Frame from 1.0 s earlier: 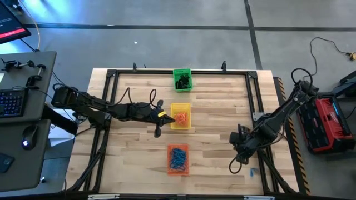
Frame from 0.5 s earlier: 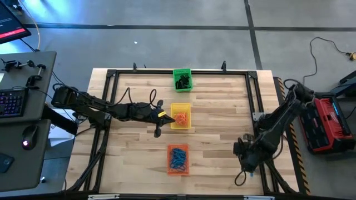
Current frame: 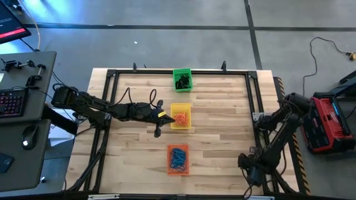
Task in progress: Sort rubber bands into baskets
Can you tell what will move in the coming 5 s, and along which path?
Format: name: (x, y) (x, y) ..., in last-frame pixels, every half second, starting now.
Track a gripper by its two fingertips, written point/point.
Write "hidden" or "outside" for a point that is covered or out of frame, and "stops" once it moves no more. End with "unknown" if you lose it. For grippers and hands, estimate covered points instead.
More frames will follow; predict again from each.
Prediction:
blue rubber band: hidden hidden hidden (210, 163) (182, 157) (174, 161) stops
robot's left gripper: (175, 121)/(175, 121) (175, 121)/(175, 121) (175, 122)/(175, 122) (171, 123)/(171, 123) (171, 119)/(171, 119) (171, 120)/(171, 120) (171, 120)/(171, 120) (171, 121)/(171, 121) (171, 119)/(171, 119) (168, 110)/(168, 110) (158, 100)/(158, 100)
robot's right gripper: (249, 172)/(250, 165) (254, 172)/(255, 166) (243, 168)/(243, 167) (212, 160)/(212, 160) (189, 158)/(189, 158) (177, 162)/(177, 162) (177, 161)/(176, 160) (180, 157)/(180, 155) (175, 144)/(175, 143) (188, 122)/(188, 122) (198, 105)/(198, 105)

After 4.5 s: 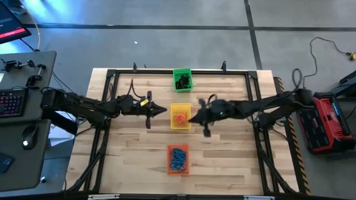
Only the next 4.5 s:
robot's left gripper: (168, 110)/(168, 110) (158, 100)/(158, 100) (152, 99)/(152, 99) (147, 97)/(147, 97) (138, 95)/(138, 95) (138, 98)/(138, 98) (139, 100)/(139, 100) stops
robot's right gripper: (188, 122)/(188, 122) (198, 105)/(198, 105) (212, 103)/(212, 103) (220, 104)/(220, 104) (225, 101)/(225, 101) (226, 97)/(226, 97) stops

